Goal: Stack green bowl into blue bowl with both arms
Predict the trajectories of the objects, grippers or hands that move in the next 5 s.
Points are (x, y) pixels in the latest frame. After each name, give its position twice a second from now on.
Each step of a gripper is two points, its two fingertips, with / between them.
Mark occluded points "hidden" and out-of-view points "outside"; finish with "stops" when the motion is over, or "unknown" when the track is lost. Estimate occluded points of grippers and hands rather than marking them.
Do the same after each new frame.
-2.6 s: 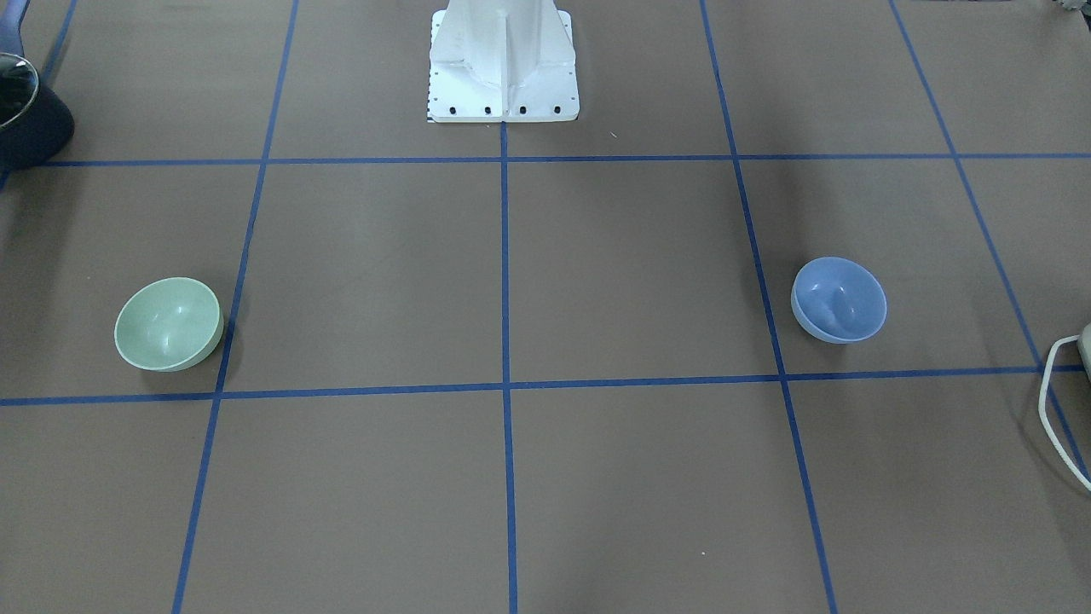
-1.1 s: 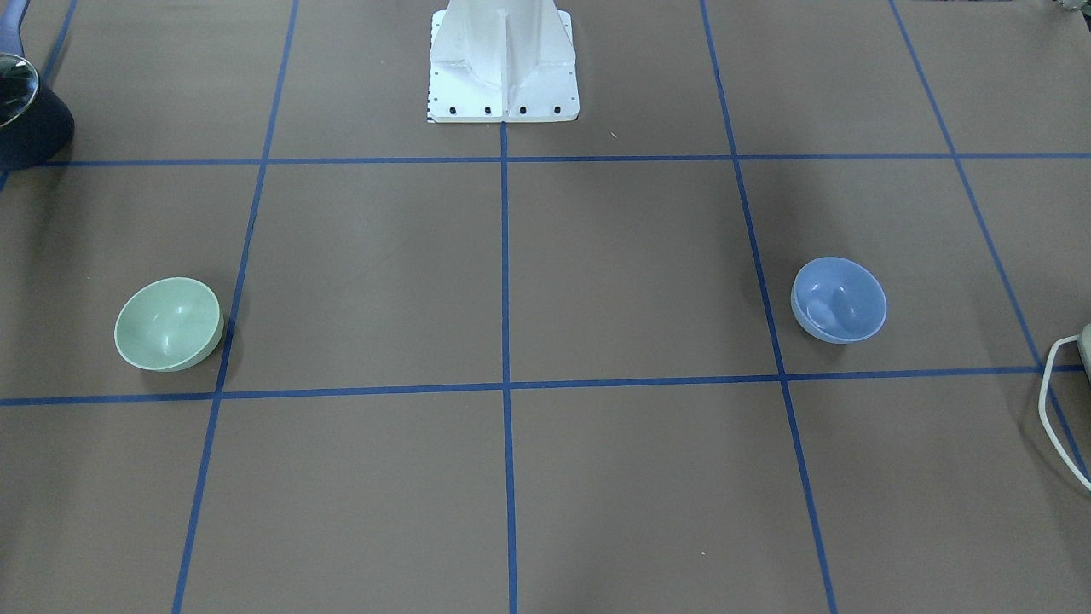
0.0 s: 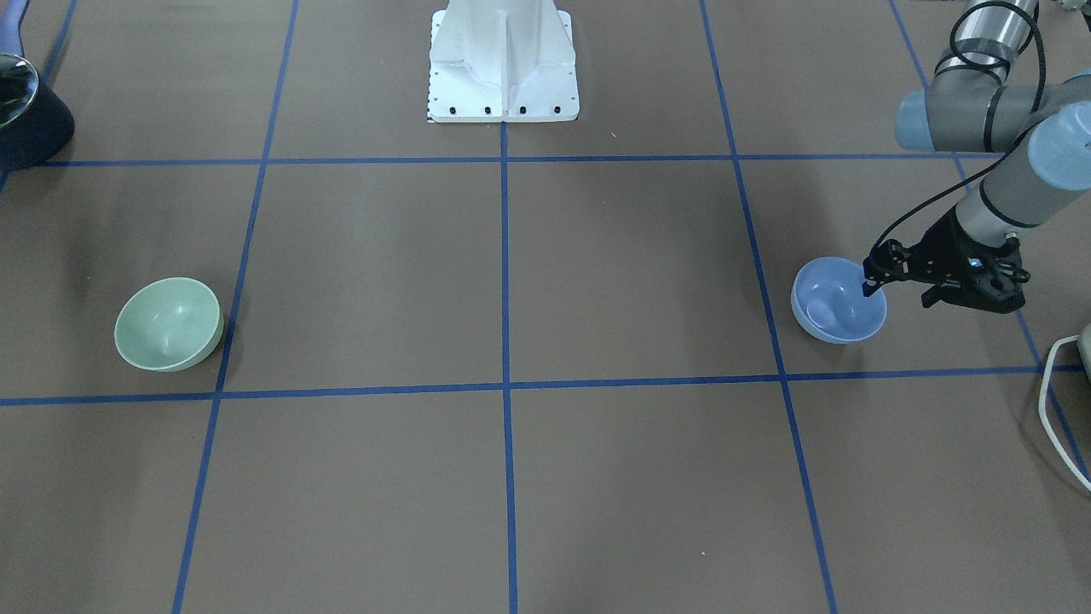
blue bowl: (839, 300) (837, 303) (809, 305) (719, 304) (631, 303) (570, 282) (530, 267) (530, 266) (529, 265) (519, 269) (509, 272)
robot's left gripper: (925, 304)/(867, 293) (895, 317)/(868, 312) (875, 312)/(873, 312) (826, 316)/(824, 316) (682, 309)/(680, 308) (600, 284)/(598, 284) (577, 271)/(574, 270) (578, 270)/(576, 270) (579, 267)/(577, 267) (569, 272)/(567, 272) (552, 268)/(550, 268)

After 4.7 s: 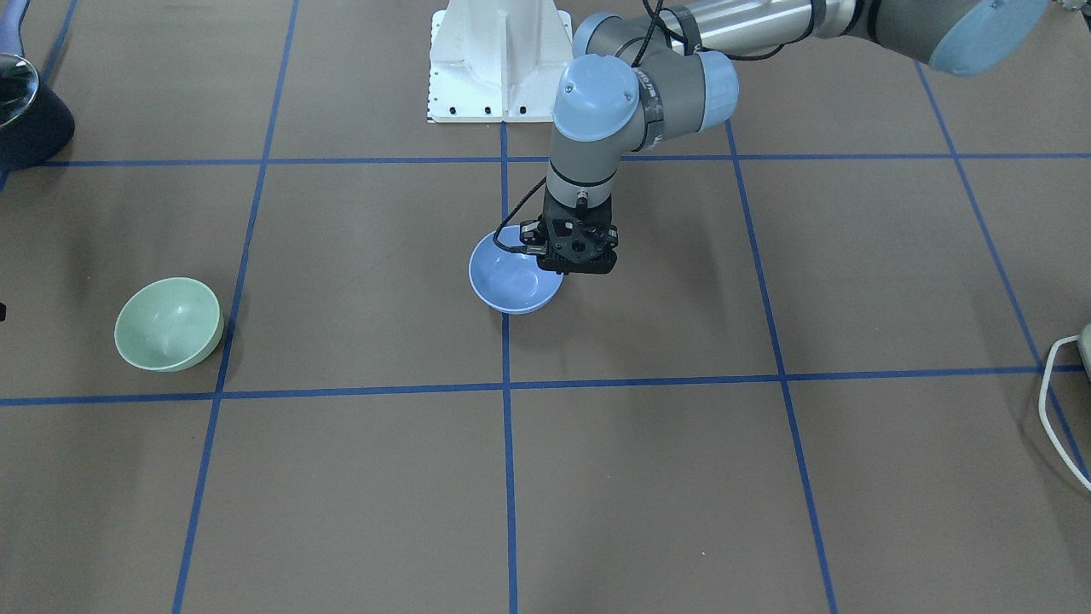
robot's left gripper: (562, 272)/(560, 272) (548, 267)/(546, 267) (541, 277)/(536, 276) (559, 282)/(523, 275) (716, 315)/(650, 304) (957, 346)/(878, 327) outside/(1086, 278) outside stops
robot's right gripper: (6, 318)/outside (5, 319)/outside (6, 320)/outside (5, 320)/outside (6, 319)/outside (4, 314)/outside (2, 308)/outside (17, 312)/outside (118, 324)/(52, 345) (158, 325)/(105, 342) (141, 329)/(137, 330)

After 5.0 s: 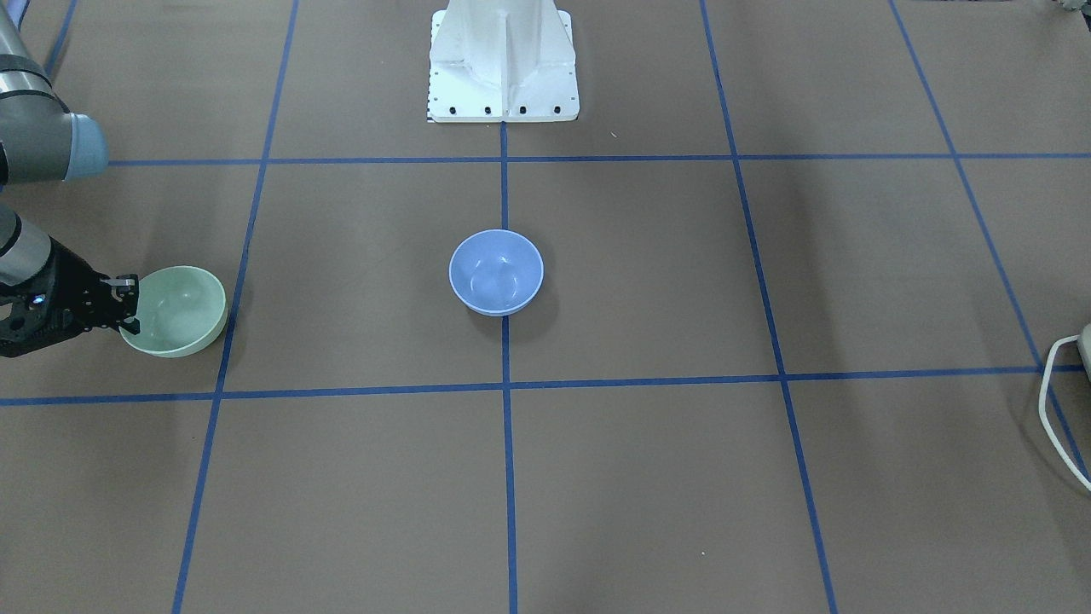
green bowl: (172, 310) (165, 310) (261, 305) (408, 285) (478, 270) (498, 259) (498, 262) stops
robot's right gripper: (142, 329)/(137, 330) (131, 328)/(128, 330) (212, 331)/(209, 332) (387, 298)/(384, 298) (457, 263)/(454, 263) (462, 259)/(459, 259) (463, 261)/(453, 261) (473, 264)/(441, 264) (424, 284)/(358, 285) (233, 331)/(153, 340) (23, 349)/outside

